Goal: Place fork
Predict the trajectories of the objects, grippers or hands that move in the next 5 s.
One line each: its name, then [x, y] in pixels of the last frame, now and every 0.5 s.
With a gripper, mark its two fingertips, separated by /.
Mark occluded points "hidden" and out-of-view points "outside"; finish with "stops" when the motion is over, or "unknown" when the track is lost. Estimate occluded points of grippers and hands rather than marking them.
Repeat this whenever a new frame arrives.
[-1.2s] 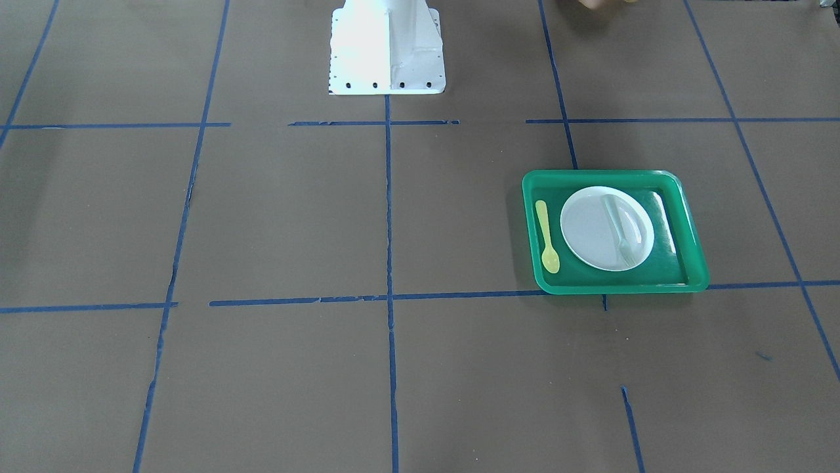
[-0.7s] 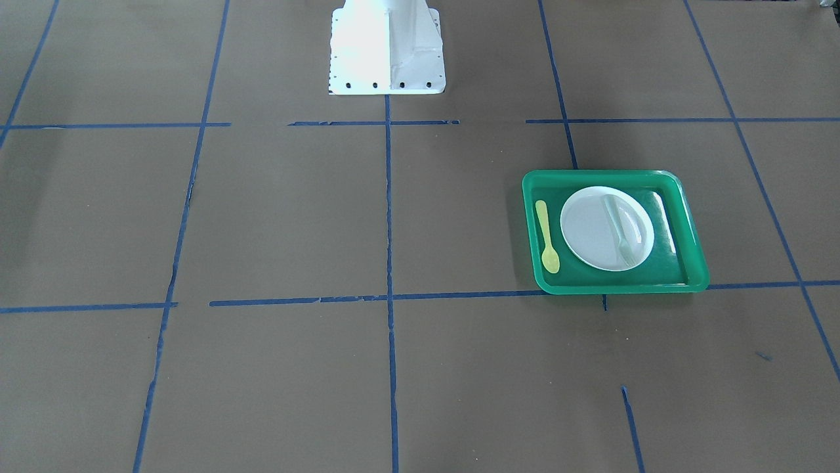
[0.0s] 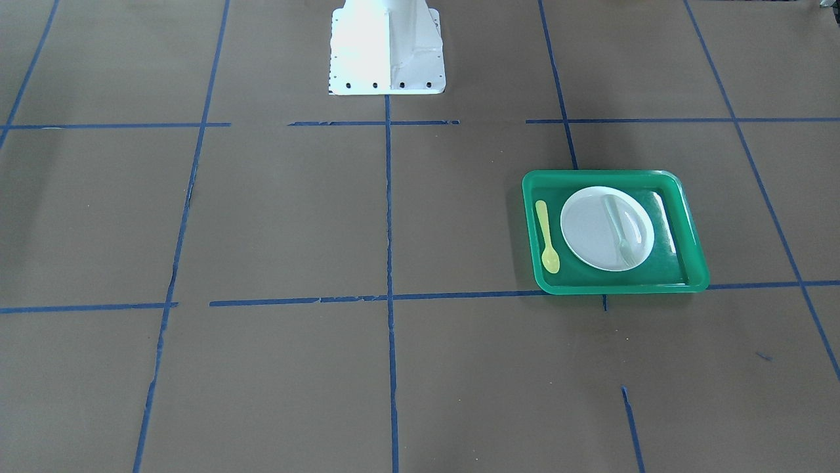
pale green plastic fork: [617, 227] [617, 227] [617, 227] [617, 227] [617, 227] [617, 227] [622, 227] [628, 226] [642, 226] [655, 226] [666, 226]
robot's left gripper: outside [805, 183]/[760, 175] [704, 197]/[664, 190] [675, 216]/[636, 214] [646, 228]/[610, 228] [634, 230]/[606, 231] [621, 231]/[614, 231] [621, 226]/[617, 226] [648, 216]/[644, 216] [662, 222]/[658, 221] [662, 228]/[658, 227]

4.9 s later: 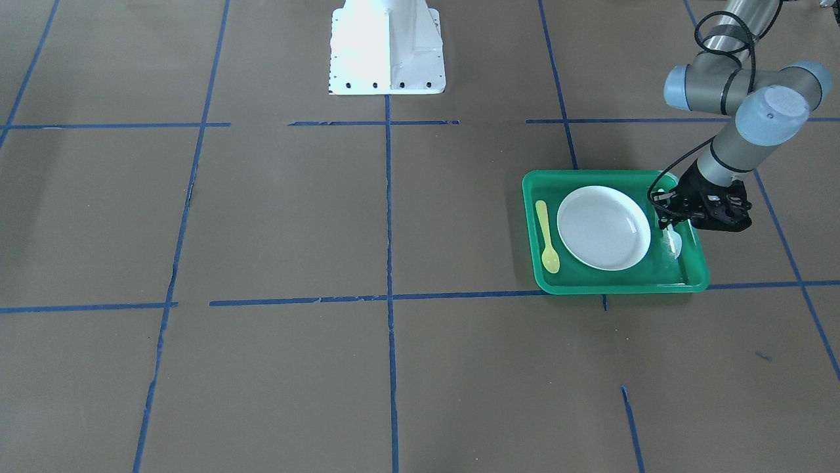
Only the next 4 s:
robot's left gripper: [662, 228]/[658, 227] [678, 228]/[648, 226] [731, 232]/[701, 230] outside outside outside outside outside outside

